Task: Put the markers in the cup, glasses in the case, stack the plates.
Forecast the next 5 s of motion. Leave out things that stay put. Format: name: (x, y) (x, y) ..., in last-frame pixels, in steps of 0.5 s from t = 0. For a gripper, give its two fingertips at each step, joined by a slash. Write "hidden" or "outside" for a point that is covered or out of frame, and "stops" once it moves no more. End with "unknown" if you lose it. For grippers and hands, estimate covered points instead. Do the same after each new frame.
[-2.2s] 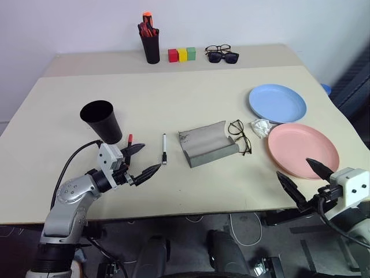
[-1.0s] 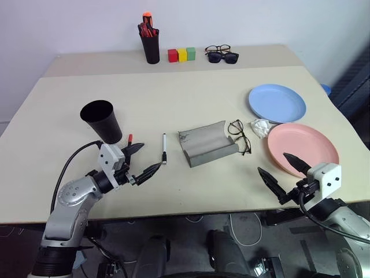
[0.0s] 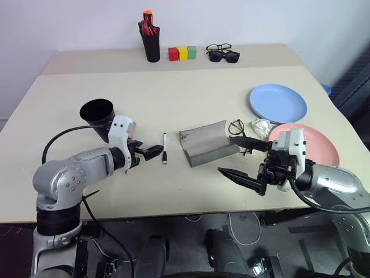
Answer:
white marker with black cap: (164, 149) (164, 149) (163, 148) (165, 149) (159, 91) (123, 50) (89, 63) hidden hidden hidden hidden
red and black marker: (128, 153) (128, 153) (128, 153) (128, 153) (128, 153) (128, 153) (128, 153) (128, 153) (128, 153) (138, 143) (154, 126)
left gripper: (143, 143)/(164, 148) (150, 141)/(172, 149) (157, 142)/(166, 144) (163, 142)/(168, 143) (156, 84)/(162, 85) (119, 45)/(126, 46) (85, 59)/(92, 59) (82, 79)/(100, 80) (107, 117)/(133, 120) (131, 132)/(152, 135) (148, 121)/(161, 124)
right gripper: (217, 168)/(230, 138) (217, 154)/(231, 126) (222, 150)/(237, 122) (226, 146)/(244, 120) (231, 136)/(250, 111) (228, 125)/(247, 100) (227, 123)/(244, 97) (228, 123)/(246, 99) (228, 127)/(245, 105) (229, 130)/(246, 108) (231, 128)/(249, 108)

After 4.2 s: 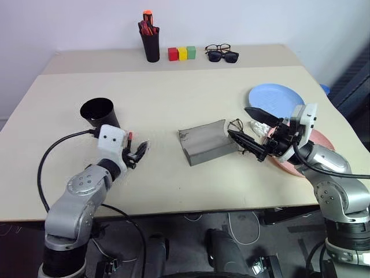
red and black marker: (128, 153) (144, 136) (160, 119) (152, 79) (99, 63) (94, 79) (99, 116) (96, 118) stops
gray glasses case: (208, 144) (208, 144) (208, 144) (208, 144) (208, 144) (208, 144) (211, 144) (208, 144) (208, 144) (206, 143) (200, 140)
left gripper: (120, 138)/(147, 142) (137, 128)/(156, 131) (154, 117)/(165, 120) (148, 85)/(153, 87) (95, 69)/(103, 70) (90, 84)/(97, 85) (107, 84)/(132, 91) (178, 132)/(191, 146) (198, 149)/(205, 162) (200, 153)/(204, 164) (191, 153)/(193, 159)
right gripper: (228, 130)/(244, 108) (230, 129)/(247, 108) (231, 128)/(251, 108) (231, 129)/(251, 109) (226, 142)/(240, 119) (225, 151)/(238, 126) (232, 149)/(246, 126) (248, 160)/(268, 141) (257, 166)/(280, 149) (260, 167)/(286, 150) (256, 161)/(283, 144)

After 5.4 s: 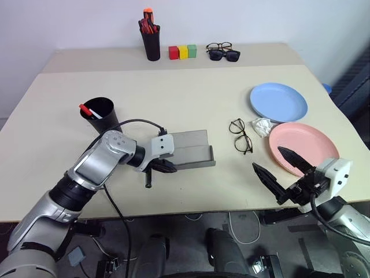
round thin-framed eyeglasses: (240, 136) (240, 136) (240, 136) (240, 136) (239, 135) (235, 133) (232, 123) (200, 137) (176, 148) (183, 151) (188, 152)
left gripper: (175, 166)/(177, 171) (176, 169)/(177, 174) (176, 167)/(178, 178) (173, 146)/(178, 165) (172, 134)/(180, 151) (166, 134)/(177, 149) (150, 125)/(164, 136) (135, 143)/(145, 157) (120, 158)/(125, 175) (123, 151)/(128, 170) (151, 134)/(154, 146)
right gripper: (253, 163)/(277, 147) (252, 163)/(275, 148) (249, 157)/(272, 143) (241, 141)/(261, 131) (235, 134)/(245, 130) (231, 130)/(235, 129) (232, 121)/(235, 119) (199, 136)/(201, 134) (175, 148)/(176, 145) (184, 152)/(188, 136) (207, 164)/(217, 142)

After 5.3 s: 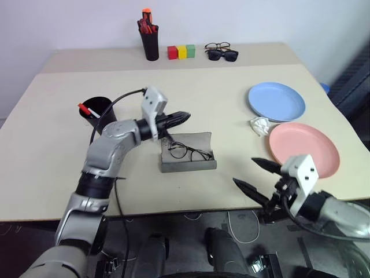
gray glasses case: (188, 152) (188, 152) (188, 158) (189, 166) (189, 171) stops
pink plate: (305, 150) (305, 150) (305, 150) (305, 150) (305, 150) (308, 151) (318, 140) (304, 102) (283, 101) (283, 102) (278, 101)
left gripper: (189, 114)/(191, 115) (190, 116)/(191, 119) (193, 118)/(195, 121) (201, 119)/(202, 121) (212, 122)/(213, 132) (213, 133)/(213, 162) (210, 133)/(214, 161) (203, 132)/(212, 157) (195, 134)/(207, 157) (195, 131)/(206, 154) (192, 128)/(203, 152)
right gripper: (232, 178)/(251, 158) (243, 194)/(267, 177) (261, 187)/(286, 172) (278, 178)/(304, 167) (286, 170)/(309, 163) (276, 164)/(284, 160) (288, 146)/(294, 143) (278, 115)/(283, 111) (265, 113)/(273, 107) (262, 111)/(283, 100) (256, 124)/(272, 120)

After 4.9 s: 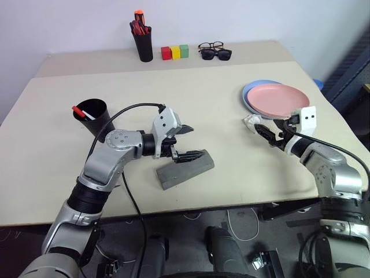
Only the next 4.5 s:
pink plate: (278, 101) (279, 101) (279, 101) (280, 101) (281, 101) (277, 100) (274, 99) (270, 97) stops
crumpled white tissue: (253, 123) (258, 122) (253, 117) (268, 109) (289, 104) (288, 101) (285, 99) (281, 99) stops
left gripper: (194, 129)/(205, 153) (185, 126)/(198, 148) (186, 126)/(199, 148) (186, 126)/(200, 148) (187, 127)/(201, 148) (186, 127)/(201, 148) (185, 127)/(200, 148) (184, 127)/(199, 148) (182, 125)/(198, 145) (179, 121)/(197, 140)
right gripper: (254, 124)/(273, 120) (263, 122)/(268, 119) (258, 115)/(263, 112) (285, 106)/(288, 101) (317, 98)/(320, 92) (314, 109)/(318, 103) (300, 108)/(303, 103) (299, 109)/(301, 105) (292, 110)/(294, 106) (293, 107)/(295, 103)

